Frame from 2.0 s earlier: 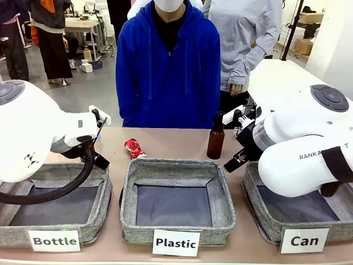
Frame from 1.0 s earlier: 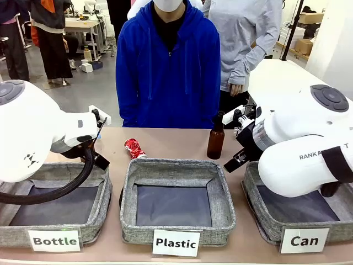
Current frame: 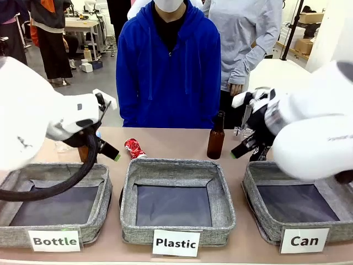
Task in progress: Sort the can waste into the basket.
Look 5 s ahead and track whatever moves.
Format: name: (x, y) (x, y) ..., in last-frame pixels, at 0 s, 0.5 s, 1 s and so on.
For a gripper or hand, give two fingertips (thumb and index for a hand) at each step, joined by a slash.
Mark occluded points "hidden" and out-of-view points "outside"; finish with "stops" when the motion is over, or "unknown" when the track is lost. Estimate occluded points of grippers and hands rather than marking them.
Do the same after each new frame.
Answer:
brown glass bottle: (85, 143) (85, 143) (85, 143) (85, 143) (85, 143) (85, 143) (86, 143) (85, 140) (79, 139) (72, 180) (61, 192)
hand on the left: outside outside outside outside outside (138, 107)/(137, 116) (113, 134)/(100, 141) (97, 148)/(78, 154) (90, 141)/(72, 149) (81, 163)/(62, 173) (104, 147)/(93, 154)
robot's left gripper: (116, 158)/(96, 146) (77, 127)/(57, 120) outside outside outside outside outside outside outside outside outside
robot's right gripper: (252, 142)/(232, 154) (302, 137)/(278, 137) outside outside outside outside outside (347, 123)/(340, 133) (344, 123)/(338, 134) (303, 118)/(308, 134) (285, 128)/(292, 144)

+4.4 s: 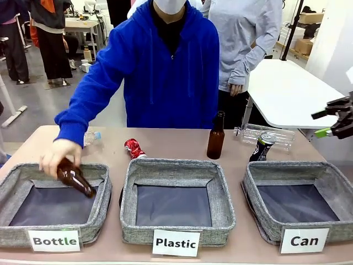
brown glass bottle: (74, 177) (63, 190) (52, 203) (49, 209) (59, 205) (68, 200) (69, 199) (65, 201) (61, 203) stops
black Pepsi can: (262, 149) (262, 149) (262, 149) (262, 149) (262, 149) (262, 149) (265, 146) (277, 129) (289, 113) (326, 126) (336, 149)
hand on the left: (77, 167)/(56, 177) (100, 150)/(87, 158) (123, 134)/(117, 139) (137, 124)/(135, 128) outside outside outside outside outside outside outside
hand on the right: outside outside outside outside outside outside outside outside (208, 104)/(208, 110) (242, 122)/(247, 130) (254, 127)/(265, 127)
robot's left gripper: outside outside outside outside outside/(14, 169) (10, 140)/(21, 174) (8, 139)/(20, 174) stops
robot's right gripper: (310, 118)/(313, 134) (288, 126)/(294, 142) (275, 134)/(283, 149) (269, 138)/(278, 153) (262, 139)/(271, 154) (256, 140)/(265, 154) (255, 146)/(258, 150) (255, 143)/(259, 150) (266, 117)/(271, 124) (311, 115)/(318, 124) (318, 153)/(322, 163)

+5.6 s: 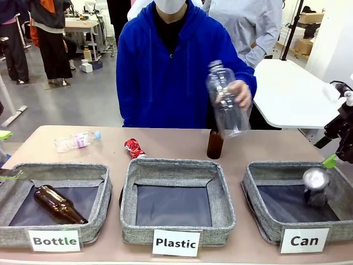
black Pepsi can: (316, 188) (304, 213) stops
large clear plastic bottle: (227, 100) (185, 164) (178, 197) (174, 198) stops
small water bottle with blue cap: (77, 141) (77, 141) (77, 141) (77, 141) (77, 141) (77, 141) (77, 141) (77, 141) (77, 141) (77, 141) (100, 133)
hand on the left: outside outside outside outside outside outside outside outside outside (84, 137)/(78, 146) (102, 130)/(98, 144)
hand on the right: (217, 102)/(228, 90) (177, 157)/(187, 168) (173, 188)/(169, 197) (151, 84)/(152, 92) outside outside outside outside outside outside outside
robot's left gripper: (7, 138)/(19, 173) (7, 138)/(19, 173) (7, 138)/(19, 173) (7, 138)/(19, 173) (7, 138)/(19, 173) (7, 138)/(19, 173) (6, 137)/(19, 172) (48, 109)/(34, 140) (74, 108)/(48, 129) (90, 109)/(64, 127) (16, 91)/outside
robot's right gripper: (316, 148)/(323, 165) (319, 146)/(328, 162) (303, 125)/(307, 124) (292, 112)/(305, 92) stops

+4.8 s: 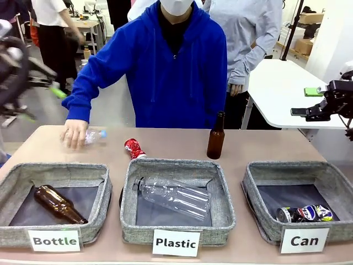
small water bottle with blue cap: (82, 137) (126, 127) (150, 179) (156, 207) (153, 212) stops
hand on the left: (86, 134)/(81, 149) (126, 123)/(125, 136) (152, 169)/(146, 190) (160, 152)/(155, 168) (149, 123)/(145, 131) outside outside outside outside outside outside
hand on the right: outside outside outside outside outside outside outside outside outside (203, 120)/(208, 125) (201, 142)/(213, 145)
robot's left gripper: (65, 99)/(40, 120) outside outside (40, 87)/(21, 114) (48, 89)/(27, 114) outside (30, 91)/(10, 120) (97, 112)/(70, 130) (124, 121)/(96, 134) (129, 121)/(103, 134) (145, 130)/(119, 135)

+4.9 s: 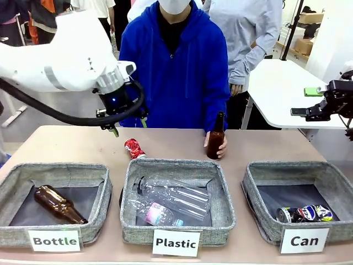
brown glass bottle: (60, 204) (60, 204) (60, 204) (59, 205) (57, 206) (53, 208) (57, 206) stops
brown glass bottle: (216, 137) (189, 123) (161, 112) (119, 147) (80, 194) stops
hand on the left: outside outside (156, 117)/(156, 125) (118, 144)/(108, 154) (86, 179)/(66, 190) (113, 142)/(103, 150) (157, 106)/(155, 111) (157, 111)/(156, 116) (155, 115)/(154, 119) (152, 128)/(148, 131) outside
hand on the right: (205, 146)/(219, 148) (186, 125)/(189, 133) (171, 109)/(167, 118) (174, 109)/(175, 112) (179, 108)/(180, 111) (175, 109)/(176, 112) (165, 109)/(165, 113) (158, 109)/(158, 113) (161, 113)/(162, 118) (174, 127)/(182, 131) outside
robot's left gripper: (145, 127)/(119, 135) (142, 126)/(117, 130) (89, 95)/(66, 112) (1, 105)/outside outside outside (9, 86)/outside (95, 99)/(68, 113) (132, 116)/(106, 123) (145, 133)/(120, 137) (145, 134)/(121, 140)

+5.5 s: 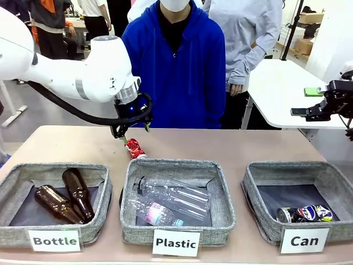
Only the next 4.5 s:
crushed red can: (136, 151) (136, 151) (136, 151) (136, 148) (137, 146) (123, 146) (90, 151) (80, 149) (87, 142) (160, 118)
robot's left gripper: (148, 133)/(126, 143) (147, 138)/(127, 148) (145, 145)/(126, 155) (144, 149)/(130, 156) (142, 151)/(133, 155) (132, 131)/(121, 134) (96, 133)/(89, 133) (89, 153)/(77, 152) (94, 146)/(83, 144) (180, 113)/(169, 105)
robot's right gripper: (291, 111)/(304, 92) (291, 111)/(304, 92) (291, 111)/(304, 92) (291, 111)/(304, 92) (291, 111)/(304, 92) (292, 111)/(304, 92) (292, 111)/(304, 92) (292, 111)/(304, 92) (292, 111)/(304, 91) (327, 113)/(336, 94)

